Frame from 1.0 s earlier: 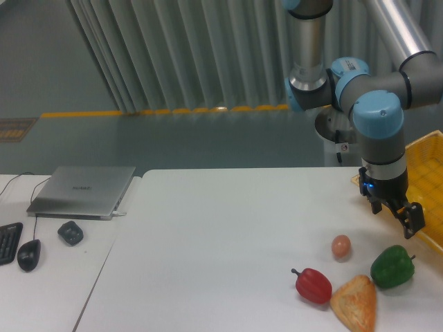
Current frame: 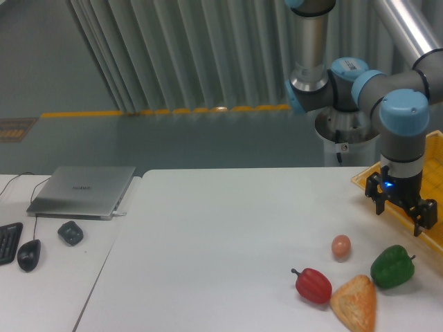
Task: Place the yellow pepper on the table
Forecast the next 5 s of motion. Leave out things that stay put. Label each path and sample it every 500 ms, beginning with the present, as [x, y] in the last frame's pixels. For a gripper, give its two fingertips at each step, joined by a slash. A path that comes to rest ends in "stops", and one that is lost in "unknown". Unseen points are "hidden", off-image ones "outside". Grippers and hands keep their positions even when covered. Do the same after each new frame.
gripper: [417, 232]/[381, 214] [427, 230]/[385, 216] [429, 222]/[391, 205] [433, 210]/[405, 186] [422, 211]/[409, 181] [401, 214]/[407, 182] [406, 209]/[417, 177] [401, 208]/[414, 177] [408, 206]/[420, 175] stops

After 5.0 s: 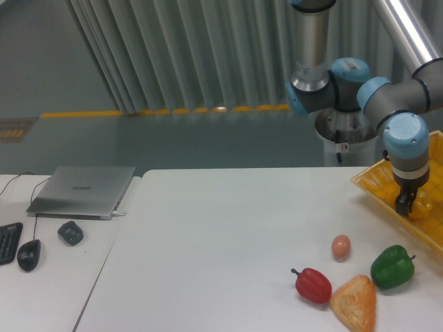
yellow bell pepper: [415, 203] [417, 203] [419, 202] [414, 195] [409, 188] [379, 194] [339, 208] [315, 221] [300, 233] [304, 245] [311, 243]
gripper: [408, 208]/[419, 177] [410, 211]/[420, 180] [418, 205]/[423, 189] [427, 198]/[431, 184] [422, 186]/[425, 172] [382, 199]/[378, 185] [339, 212]/[328, 200] [316, 222]/[307, 210] [306, 236]/[296, 225] [309, 243]/[293, 224] [313, 242]/[291, 219]

